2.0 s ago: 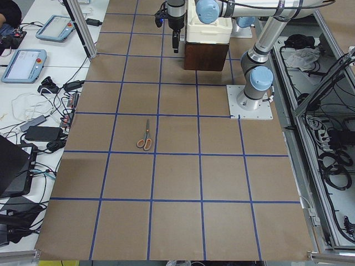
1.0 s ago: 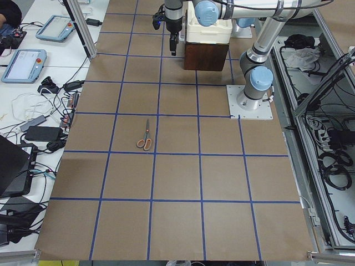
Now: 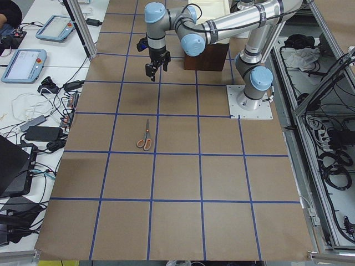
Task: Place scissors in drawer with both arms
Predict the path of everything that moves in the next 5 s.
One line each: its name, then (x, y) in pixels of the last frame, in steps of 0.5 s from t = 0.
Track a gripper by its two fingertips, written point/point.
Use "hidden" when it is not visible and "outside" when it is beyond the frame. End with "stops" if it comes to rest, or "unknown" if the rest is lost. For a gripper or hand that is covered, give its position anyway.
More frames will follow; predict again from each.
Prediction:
orange-handled scissors: (145, 137) (145, 137) (145, 137) (145, 137) (145, 137) (145, 137) (145, 137) (145, 137) (144, 136) (143, 133) (142, 124)
robot's left gripper: (154, 81)/(165, 72) (149, 105)/(163, 97) (145, 125)/(161, 119) (142, 131)/(158, 129) (141, 134)/(156, 133) (141, 135)/(156, 135) (141, 136)/(156, 135) (141, 136)/(156, 136) (144, 137)/(150, 137) (142, 132)/(148, 132) (140, 121)/(146, 122)
robot's right gripper: outside outside outside (165, 3)/outside (165, 6)/(160, 1) (160, 6)/outside (162, 14)/(154, 9) (167, 23)/(156, 21) (173, 24)/(160, 24) (178, 24)/(166, 27) (181, 27)/(169, 30)

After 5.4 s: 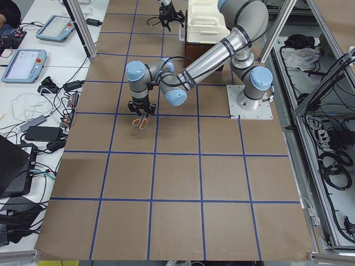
wooden drawer with white handle: (196, 34) (196, 34) (196, 34) (196, 34) (196, 34) (196, 34) (196, 34) (195, 34) (192, 35) (189, 35) (186, 35)
robot's right gripper: (183, 28)/(171, 32) (183, 30)/(172, 34) (183, 31)/(171, 35) (183, 32)/(171, 36) (183, 33)/(171, 37) (182, 34)/(170, 38) (182, 35)/(170, 39) (180, 35)/(169, 39) (176, 36)/(164, 38) (172, 36)/(160, 38) (169, 37)/(157, 38)

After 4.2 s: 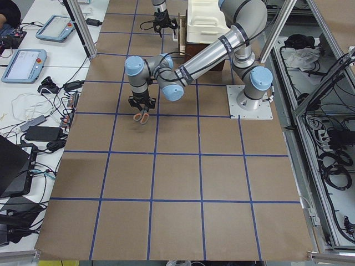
orange-handled scissors: (143, 111) (143, 110) (143, 109) (143, 109) (142, 108) (142, 108) (142, 105) (142, 102) (142, 96) (147, 78) (152, 60)
wooden drawer with white handle: (191, 35) (188, 35) (184, 35) (181, 35) (178, 36) (174, 36) stops
robot's left gripper: (142, 111)/(148, 112) (142, 110)/(148, 111) (142, 110)/(148, 110) (142, 109)/(148, 110) (142, 109)/(148, 110) (142, 108)/(148, 109) (142, 108)/(148, 108) (141, 106)/(148, 107) (141, 98)/(147, 98) (145, 81)/(151, 81) (151, 62)/(157, 63)
robot's right gripper: (175, 36)/(162, 38) (171, 36)/(159, 37) (168, 38)/(156, 39) (165, 37)/(153, 38) (161, 38)/(149, 38) (158, 37)/(146, 38) (155, 36)/(143, 36) (154, 35)/(141, 34) (153, 27)/(140, 24) (152, 11)/(141, 5) outside

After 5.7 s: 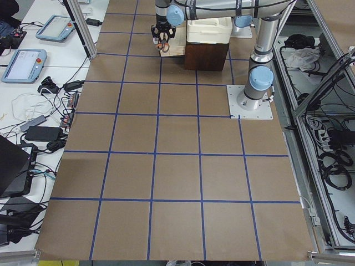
orange-handled scissors: (164, 41) (169, 34) (170, 36) (171, 38) (171, 41) stops
robot's left gripper: (161, 44)/(167, 44) (167, 36)/(172, 37) (169, 36)/(175, 36) (169, 38)/(175, 38) (167, 37)/(176, 37) (165, 30)/(176, 29) (163, 28)/(172, 22) (156, 38)/(162, 28) (159, 50)/(161, 38) (164, 53)/(165, 41) (165, 52)/(166, 40)

